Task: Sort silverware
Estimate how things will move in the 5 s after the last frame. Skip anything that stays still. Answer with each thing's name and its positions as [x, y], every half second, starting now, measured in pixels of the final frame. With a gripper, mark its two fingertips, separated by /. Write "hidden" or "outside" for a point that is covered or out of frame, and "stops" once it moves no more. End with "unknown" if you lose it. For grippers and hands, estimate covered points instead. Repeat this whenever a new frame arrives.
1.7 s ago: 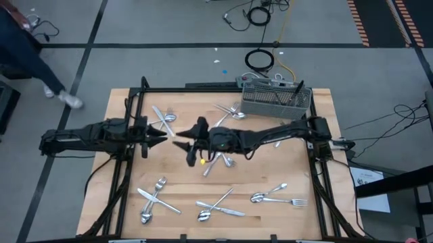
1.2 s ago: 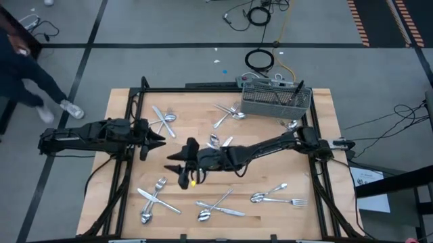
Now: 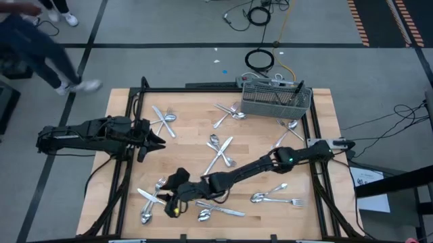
silver table knife: [164, 122] [164, 122] [164, 122] [164, 122] [164, 122] [164, 122] [164, 122] [164, 121] [165, 121] [167, 118] [172, 110]
robot's left gripper: [166, 143]/[166, 147] [161, 136]/[163, 139] [160, 129]/[164, 130] [163, 131]/[168, 130] [165, 128]/[169, 126] [166, 128]/[170, 126] [168, 128]/[172, 126] [166, 130]/[171, 128] [168, 129]/[169, 128] [169, 127]/[170, 126] [174, 119]/[175, 118]
robot's right gripper: [156, 193]/[159, 186] [162, 170]/[166, 165] [183, 142]/[184, 135] [191, 129]/[190, 123] [192, 121]/[192, 115] [198, 122]/[197, 117] [204, 122]/[202, 117] [208, 121]/[206, 116] [209, 121]/[206, 116] [209, 121]/[207, 117] [209, 124]/[207, 120]

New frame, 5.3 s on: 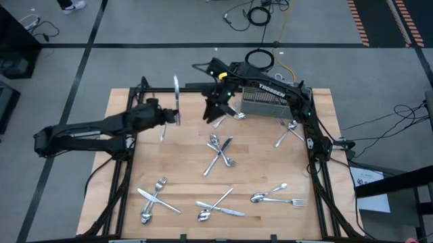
silver table knife: [177, 101] [170, 94] [167, 91] [166, 92] [168, 93] [170, 95] [172, 98] [204, 77] [248, 68] [276, 77] [283, 85]
robot's left gripper: [178, 110]/[178, 110] [169, 103]/[169, 103] [171, 106]/[171, 106] [169, 104]/[169, 105] [170, 107]/[171, 107] [175, 107]/[175, 108] [175, 108]/[175, 109] [177, 118]/[178, 121] [175, 123]/[177, 125] stops
robot's right gripper: [207, 122]/[204, 118] [182, 107]/[179, 104] [171, 102]/[170, 97] [172, 110]/[172, 105] [170, 104]/[170, 99] [167, 101]/[167, 96] [167, 100]/[167, 100] [188, 85]/[188, 85] [246, 63]/[246, 63] [273, 80]/[273, 80] [282, 85]/[282, 85]

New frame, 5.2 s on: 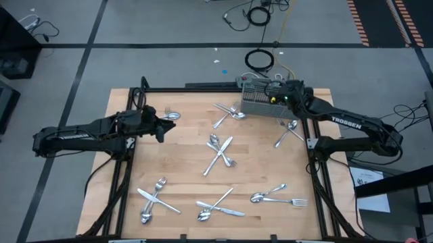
silver table knife: [286, 88] hidden hidden hidden [291, 95] stops
silver table knife: [159, 200] [159, 200] [159, 200] [159, 200] [159, 200] [159, 200] [159, 200] [159, 200] [159, 200] [162, 199] [168, 195]
robot's left gripper: [174, 122]/[176, 124] [174, 122]/[176, 124] [174, 122]/[176, 125] [175, 124]/[177, 128] [180, 142]/[180, 146] [173, 182]/[170, 187] [167, 198]/[166, 204] [165, 200]/[163, 206] [163, 201]/[161, 207] [162, 202]/[161, 205] [169, 200]/[168, 203]
robot's right gripper: [284, 88]/[284, 88] [283, 91]/[287, 91] [280, 82]/[285, 82] [252, 96]/[254, 93] [219, 142]/[221, 137] [212, 165]/[213, 159] [220, 179]/[220, 172] [223, 187]/[223, 179] [222, 184]/[222, 176] stops

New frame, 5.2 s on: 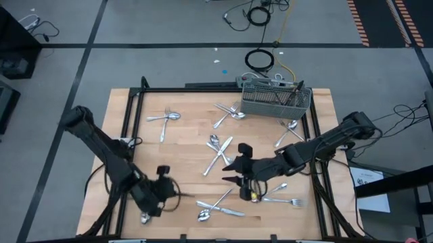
silver table knife: [170, 193] [185, 167] [198, 168] [202, 173] [202, 175] [201, 175] [200, 179] [215, 178] [246, 149] [265, 113] [283, 96]
robot's left gripper: [177, 192]/[177, 195] [189, 152]/[189, 154] [202, 166]/[203, 167] [207, 169]/[208, 170] [207, 170]/[208, 171] [207, 170]/[208, 171] [206, 169]/[207, 171] [203, 162]/[203, 167] [187, 137]/[187, 143] [180, 140]/[180, 148] [187, 141]/[188, 148]
robot's right gripper: [223, 178]/[223, 170] [227, 172]/[226, 163] [218, 171]/[216, 163] [212, 173]/[209, 167] [212, 167]/[209, 161] [212, 166]/[210, 161] [210, 169]/[210, 169] [215, 179]/[215, 179] [237, 152]/[237, 152] [262, 114]/[262, 114] [287, 100]/[287, 100]

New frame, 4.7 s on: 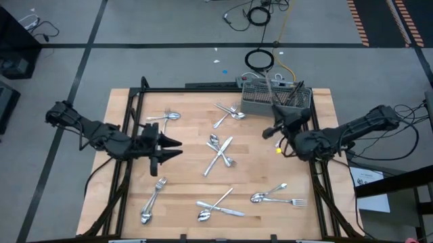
silver table knife: [273, 99] [290, 94] [292, 85] [290, 82] [288, 86] [284, 91] [281, 95] stops
robot's left gripper: [183, 144]/[184, 151] [188, 134]/[191, 140] [198, 127]/[202, 131] [200, 129]/[203, 134] [200, 131]/[204, 136] [201, 133]/[204, 139] [197, 143]/[199, 150] [181, 139]/[183, 147] [180, 140]/[181, 147] [187, 158]/[187, 165] [193, 170]/[191, 176]
robot's right gripper: [274, 105]/[274, 105] [290, 101]/[290, 101] [289, 90]/[289, 90] [288, 88]/[288, 88] [286, 90]/[288, 90] [278, 86]/[282, 84] [255, 93]/[257, 88] [234, 151]/[234, 146] [221, 199]/[221, 194] [222, 220]/[223, 214] [227, 218]/[229, 212]

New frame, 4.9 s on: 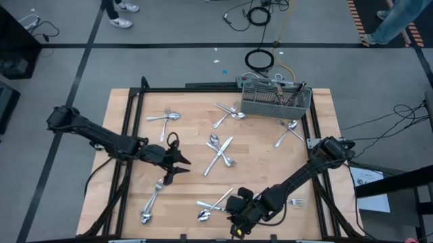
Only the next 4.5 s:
robot's left gripper: [192, 166]/[191, 173] [198, 185]/[197, 187] [202, 203]/[202, 203] [196, 187]/[196, 188] [177, 163]/[177, 164] [180, 143]/[183, 151] stops
robot's right gripper: [227, 218]/[229, 212] [232, 217]/[233, 211] [230, 212]/[231, 206] [220, 187]/[220, 181] [214, 157]/[212, 153] [215, 160]/[212, 156] [219, 161]/[215, 158] [215, 162]/[211, 159] [219, 159]/[217, 157] [209, 154]/[208, 153]

